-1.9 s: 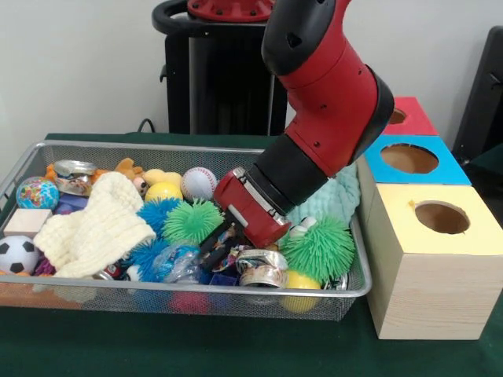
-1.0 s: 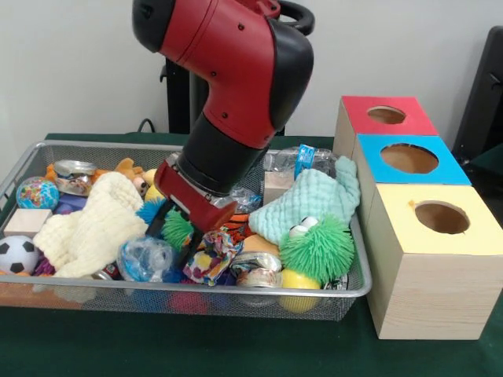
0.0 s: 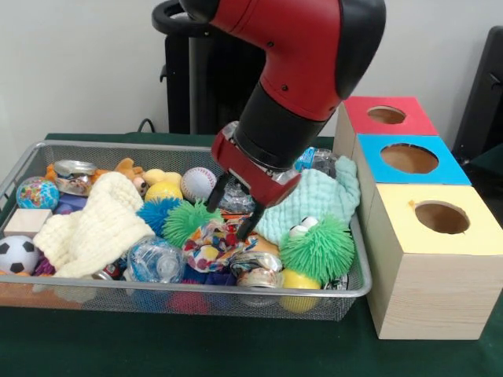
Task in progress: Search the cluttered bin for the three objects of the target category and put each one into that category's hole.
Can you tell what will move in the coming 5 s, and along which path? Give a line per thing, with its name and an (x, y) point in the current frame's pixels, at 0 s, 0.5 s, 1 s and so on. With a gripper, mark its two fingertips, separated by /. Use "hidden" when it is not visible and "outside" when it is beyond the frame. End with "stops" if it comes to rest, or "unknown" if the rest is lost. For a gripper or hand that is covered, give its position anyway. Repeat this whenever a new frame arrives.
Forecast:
crumpled polka-dot paper: (216, 245) (214, 254) (211, 262) (214, 264) (213, 227) (231, 171) (281, 156) (332, 173) (372, 179) (398, 151) (416, 133)
crushed clear plastic bottle: (156, 262) (156, 262) (160, 263) (164, 263) (174, 266) (178, 266) stops
purple plastic block: (221, 286) (220, 288) (218, 289) (219, 288) (219, 260) stops
gripper: (233, 232)/(209, 211) (230, 277)/(203, 261) (208, 297)/(194, 290) (210, 295)/(210, 295) (206, 259)/(206, 259) (215, 181)/(215, 181) (270, 180)/(270, 180) (317, 203)/(317, 203) (362, 205)/(362, 205) (379, 169)/(379, 169) (399, 152)/(399, 152)

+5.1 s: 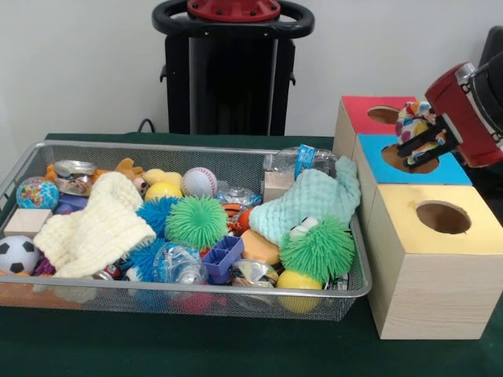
crumpled polka-dot paper: (420, 130) (403, 154) (393, 180) (390, 191) (388, 171) (370, 110) (392, 91) (426, 101) (448, 112) (487, 177) (495, 226)
gripper: (399, 155)/(399, 155) (379, 184)/(379, 184) (371, 207)/(371, 207) (370, 215)/(370, 215) (368, 193)/(368, 193) (341, 122)/(341, 122) (359, 107)/(359, 107) (405, 127)/(405, 127) (428, 139)/(428, 139) (477, 213)/(477, 213) (480, 258)/(480, 258)

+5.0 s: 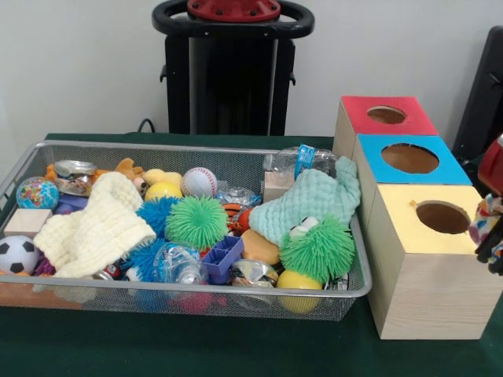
crumpled polka-dot paper: (495, 226) (472, 187) (490, 132) (494, 119) (480, 125) (475, 127) (472, 129) (463, 140) (439, 156) (430, 162) (423, 168)
gripper: (482, 258)/(482, 258) (449, 218)/(449, 218) (477, 159)/(477, 159) (474, 147)/(474, 147) (454, 150)/(454, 150) (451, 152)/(451, 152) (449, 153)/(449, 153) (438, 166)/(438, 166) (412, 179)/(412, 179) (405, 185)/(405, 185) (396, 192)/(396, 192)

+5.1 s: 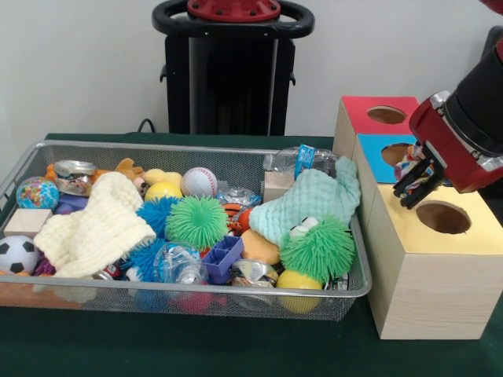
crumpled polka-dot paper: (421, 170) (435, 170) (469, 149) (479, 158) (473, 177) (454, 184) (442, 189) (439, 193) (439, 196) (442, 197) (457, 196)
gripper: (396, 193)/(396, 193) (414, 190)/(414, 190) (446, 171)/(446, 171) (461, 185)/(461, 185) (450, 202)/(450, 202) (426, 205)/(426, 205) (419, 209)/(419, 209) (414, 214)/(414, 214) (416, 216)/(416, 216) (420, 217)/(420, 217) (435, 216)/(435, 216)

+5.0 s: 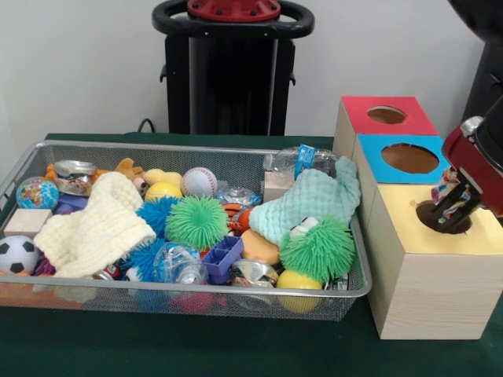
crumpled polka-dot paper: (457, 196) (465, 193) (448, 198) (442, 200) (441, 203) (439, 207) (439, 213) stops
gripper: (435, 216)/(435, 216) (443, 213)/(443, 213) (424, 215)/(424, 215) (414, 221)/(414, 221) (413, 222)/(413, 222) (413, 233)/(413, 233) (412, 243)/(412, 243) (413, 246)/(413, 246) (410, 249)/(410, 249) (408, 250)/(405, 247) (408, 250)/(405, 247)

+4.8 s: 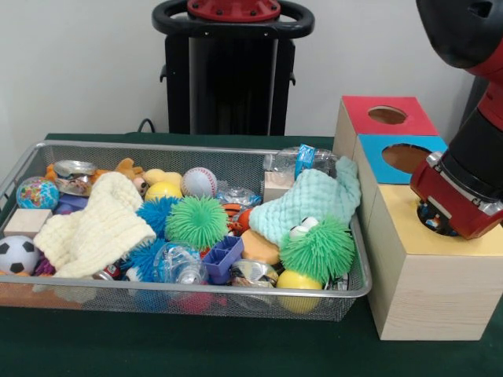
crumpled polka-dot paper: (439, 215) (438, 215) (436, 215) (436, 215) (435, 215) (436, 212) (439, 205) (442, 199) (445, 201) stops
gripper: (408, 250)/(405, 247) (408, 250)/(405, 248) (407, 252)/(404, 249) (406, 249)/(400, 244) (407, 247)/(399, 238) (413, 240)/(405, 232) (420, 229)/(411, 220) (413, 210)/(403, 197) (399, 205)/(377, 178) (405, 192)/(382, 164) (396, 177)/(394, 174)

